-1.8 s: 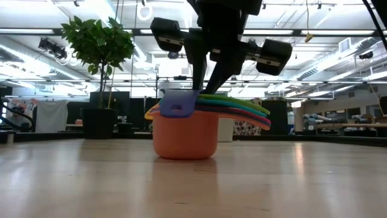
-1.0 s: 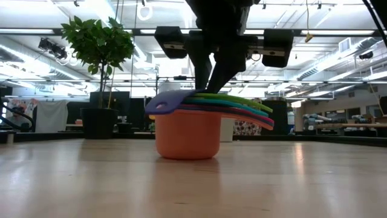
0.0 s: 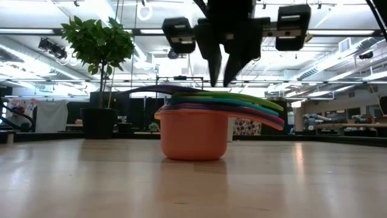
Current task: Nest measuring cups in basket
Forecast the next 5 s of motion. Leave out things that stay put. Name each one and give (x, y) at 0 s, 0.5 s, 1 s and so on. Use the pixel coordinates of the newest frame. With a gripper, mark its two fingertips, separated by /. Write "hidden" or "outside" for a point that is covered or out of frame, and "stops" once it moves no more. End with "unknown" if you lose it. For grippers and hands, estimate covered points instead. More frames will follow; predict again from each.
orange measuring cup: (202, 133) (202, 133) (202, 133) (202, 133) (202, 133) (202, 133) (202, 133) (202, 133) (201, 133) (197, 133) (187, 133)
blue measuring cup: (204, 125) (204, 125) (204, 125) (204, 125) (204, 125) (204, 125) (204, 125) (204, 125) (203, 125) (199, 125) (189, 124)
pink measuring cup: (206, 119) (206, 119) (206, 119) (206, 119) (206, 119) (206, 119) (206, 119) (206, 119) (205, 119) (201, 119) (191, 118)
teal measuring cup: (206, 113) (206, 113) (206, 113) (206, 113) (206, 113) (206, 113) (206, 113) (206, 113) (206, 112) (203, 111) (192, 109)
yellow measuring cup: (187, 109) (187, 109) (187, 109) (187, 109) (187, 109) (187, 109) (187, 109) (187, 109) (186, 109) (181, 108) (171, 106)
green measuring cup: (210, 102) (210, 102) (210, 102) (210, 102) (210, 102) (210, 102) (210, 102) (210, 102) (211, 102) (207, 101) (197, 99)
purple measuring cup: (171, 93) (171, 93) (171, 93) (171, 93) (171, 93) (171, 93) (171, 93) (171, 93) (171, 93) (167, 90) (154, 86)
robot's left gripper: outside outside outside (139, 9)/(139, 9) (159, 52)/(159, 52) (174, 83)/(174, 83) (183, 97)/(183, 97) (190, 111)/(190, 110) (186, 120)/(186, 119) (179, 123)/(179, 123) (159, 135)/(159, 135)
robot's right gripper: (225, 82)/(215, 82) (248, 78)/(238, 78) (263, 38)/(262, 39) (331, 7)/(330, 7) outside (305, 20)/(305, 20) (272, 74)/(272, 74) (262, 102)/(262, 102) (268, 119)/(268, 119) (248, 143)/(248, 143) (215, 147)/(215, 147)

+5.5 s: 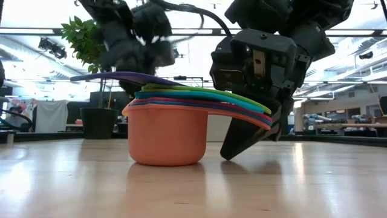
orange measuring cup: (177, 133) (177, 133) (177, 133) (177, 133) (177, 133) (177, 133) (178, 133) (181, 133) (183, 133) (187, 133) (189, 133)
blue measuring cup: (179, 124) (179, 124) (179, 124) (179, 124) (179, 124) (179, 124) (181, 124) (183, 124) (186, 124) (190, 124) (192, 124)
pink measuring cup: (181, 117) (181, 117) (181, 117) (181, 117) (181, 117) (181, 117) (183, 117) (186, 116) (188, 116) (192, 116) (194, 116)
teal measuring cup: (182, 108) (182, 108) (182, 108) (182, 108) (182, 108) (182, 108) (183, 107) (186, 107) (187, 106) (191, 106) (193, 106)
yellow measuring cup: (161, 104) (161, 104) (161, 104) (161, 104) (161, 104) (161, 104) (163, 104) (167, 103) (170, 103) (174, 102) (175, 102)
green measuring cup: (187, 97) (187, 97) (187, 97) (187, 97) (187, 97) (187, 97) (189, 97) (192, 96) (193, 95) (198, 94) (200, 94)
robot's left gripper: (158, 119)/(158, 119) (158, 71)/(157, 68) (132, 69)/(120, 56) (131, 71)/(115, 69) (130, 88)/(113, 89) (142, 102)/(128, 111) (141, 114)/(126, 125) (153, 109)/(142, 119) (156, 105)/(149, 112) (153, 108)/(152, 109) (159, 91)/(159, 92)
robot's right gripper: (226, 154)/(226, 154) (230, 155)/(230, 156) (230, 156)/(230, 156) (231, 156)/(231, 156) (232, 156)/(232, 156) (232, 155)/(232, 156) (226, 153)/(226, 153) (224, 150)/(224, 150) (224, 150)/(224, 150) (229, 148)/(229, 148) (233, 146)/(233, 146)

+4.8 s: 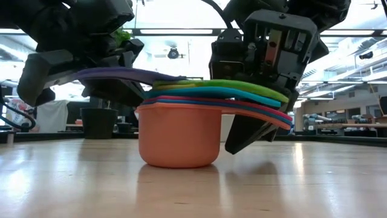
orange measuring cup: (189, 133) (189, 133) (189, 133) (185, 133) (165, 133) (164, 133) (164, 133) (164, 133) (162, 133) (160, 133) (158, 133)
blue measuring cup: (192, 124) (192, 124) (192, 124) (188, 124) (167, 124) (166, 124) (166, 124) (166, 124) (164, 124) (162, 124) (159, 125)
pink measuring cup: (194, 116) (194, 116) (194, 116) (190, 117) (169, 118) (168, 118) (167, 118) (167, 118) (166, 118) (163, 118) (161, 118)
teal measuring cup: (193, 105) (193, 106) (191, 106) (186, 107) (161, 110) (159, 110) (158, 110) (158, 110) (155, 110) (150, 110) (145, 111)
yellow measuring cup: (175, 101) (175, 102) (175, 102) (172, 103) (157, 107) (157, 107) (157, 107) (157, 107) (157, 107) (159, 107) (161, 107)
green measuring cup: (200, 93) (199, 95) (198, 95) (193, 96) (169, 99) (167, 100) (166, 100) (166, 100) (164, 100) (160, 99) (153, 100)
purple measuring cup: (144, 79) (142, 82) (142, 82) (140, 84) (130, 91) (128, 91) stops
robot's left gripper: (153, 108)/(152, 108) (166, 88)/(166, 88) (179, 86)/(179, 86) (178, 86)/(178, 86) (179, 88)/(179, 88) (162, 101)/(162, 101) (124, 109)/(124, 109) (87, 101)/(87, 101) (88, 80)/(88, 80) (76, 116)/(76, 116) (77, 110)/(77, 110)
robot's right gripper: (230, 147)/(230, 147) (242, 151)/(242, 151) (290, 71)/(290, 71) outside outside (174, 20)/(174, 20) (240, 87)/(240, 87) (236, 97)/(236, 97) (222, 110)/(222, 110) (215, 105)/(215, 105) (196, 99)/(196, 99)

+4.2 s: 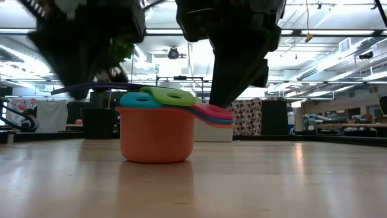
orange measuring cup: (161, 133) (159, 133) (157, 133) (155, 133) (154, 133) (152, 133) (155, 133) (160, 134) stops
blue measuring cup: (163, 124) (161, 125) (159, 125) (156, 125) (154, 125) (152, 125) (155, 126) (160, 126) (160, 126) (160, 126) (163, 126)
pink measuring cup: (165, 118) (162, 118) (159, 119) (157, 119) (155, 119) (153, 119) (155, 119) (160, 120) (160, 120) (160, 120) (164, 120)
teal measuring cup: (152, 110) (148, 111) (144, 111) (140, 111) (141, 111) (141, 111) (145, 111) (151, 111) (151, 111) (151, 111) (154, 109)
yellow measuring cup: (157, 107) (160, 107) (162, 107) (164, 108) (163, 108) (162, 108) (164, 108) (167, 109) (167, 109) (167, 109) (169, 100)
green measuring cup: (163, 99) (157, 100) (151, 100) (146, 100) (147, 100) (148, 99) (152, 100) (159, 102) (159, 102) (159, 102) (167, 88)
purple measuring cup: (125, 91) (126, 91) (126, 92) (128, 93) (131, 92) (134, 92) (142, 93) (150, 94) (151, 94) (151, 94) (162, 80)
robot's left gripper: (84, 97)/(84, 97) (73, 115)/(73, 115) (89, 101)/(89, 101) (100, 93)/(100, 93) (95, 95)/(95, 95) (104, 95)/(104, 95) (117, 91)/(117, 91) (117, 82)/(117, 82) (112, 87)/(112, 87) (118, 99)/(118, 99) (126, 109)/(126, 109)
robot's right gripper: (217, 107)/(217, 107) (210, 103)/(210, 103) (186, 94)/(186, 94) (182, 89)/(182, 89) (205, 105)/(205, 105) (186, 114)/(186, 114) (171, 108)/(172, 109) (209, 84)/(209, 85) (192, 89)/(192, 89) (179, 88)/(179, 88) (176, 116)/(176, 116)

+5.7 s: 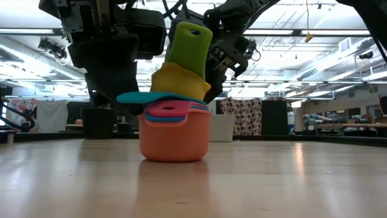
orange measuring cup: (174, 134) (176, 134) (180, 134) (186, 134) (193, 133) (197, 133) (205, 133) (219, 133) (244, 134) stops
blue measuring cup: (173, 126) (175, 126) (179, 126) (185, 126) (191, 125) (195, 125) (203, 125) (217, 125) (241, 124) stops
pink measuring cup: (173, 120) (176, 120) (179, 121) (184, 120) (190, 120) (193, 119) (201, 118) (215, 118) (239, 116) stops
teal measuring cup: (164, 108) (167, 110) (170, 111) (177, 112) (185, 112) (190, 112) (197, 111) (211, 108) (236, 107) stops
yellow measuring cup: (180, 86) (181, 102) (185, 109) (195, 109) (208, 108) (215, 107) (224, 106) (240, 104) (271, 102) stops
green measuring cup: (186, 62) (186, 91) (188, 103) (189, 103) (190, 103) (191, 101) (198, 99) (208, 96) (232, 94) stops
purple measuring cup: (185, 52) (188, 85) (191, 98) (189, 98) (183, 98) (182, 96) (189, 93) (200, 90) (226, 87) stops
robot's left gripper: (144, 113)/(144, 113) (145, 113)/(145, 113) (147, 112)/(147, 112) (159, 110)/(159, 110) (154, 112)/(154, 112) (144, 113)/(144, 113) (145, 120)/(145, 120) (163, 107)/(163, 107) (202, 96)/(202, 96) (184, 106)/(184, 106) (152, 121)/(152, 121)
robot's right gripper: (184, 118)/(184, 118) (173, 100)/(173, 100) (166, 104)/(166, 104) (189, 119)/(189, 119) (223, 123)/(223, 123) (231, 122)/(231, 122) (235, 122)/(235, 122) (261, 114)/(260, 115) (278, 108)/(278, 108) (265, 91)/(265, 91) (302, 82)/(302, 82)

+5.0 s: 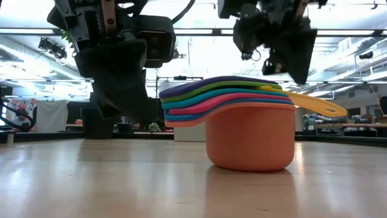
yellow measuring cup: (272, 102) (272, 102) (276, 102) (284, 100) (287, 100) stops
robot's left gripper: (152, 121)/(152, 121) (151, 127)/(151, 127) (156, 136)/(156, 136) (172, 114)/(172, 114) (174, 126)/(174, 126) (172, 89)/(172, 85) (161, 72)/(160, 67) (140, 51)/(138, 45) (148, 45)/(146, 40) (148, 46)/(147, 41) (146, 49)/(144, 44)
robot's right gripper: (302, 82)/(302, 82) (323, 132)/(323, 132) (320, 131)/(319, 131) (317, 110)/(317, 111) (319, 117)/(319, 118) (310, 92)/(308, 96) (305, 69)/(292, 94) (330, 43)/(311, 79) (285, 27)/(269, 62) (272, 18)/(248, 48) (282, 29)/(250, 49)

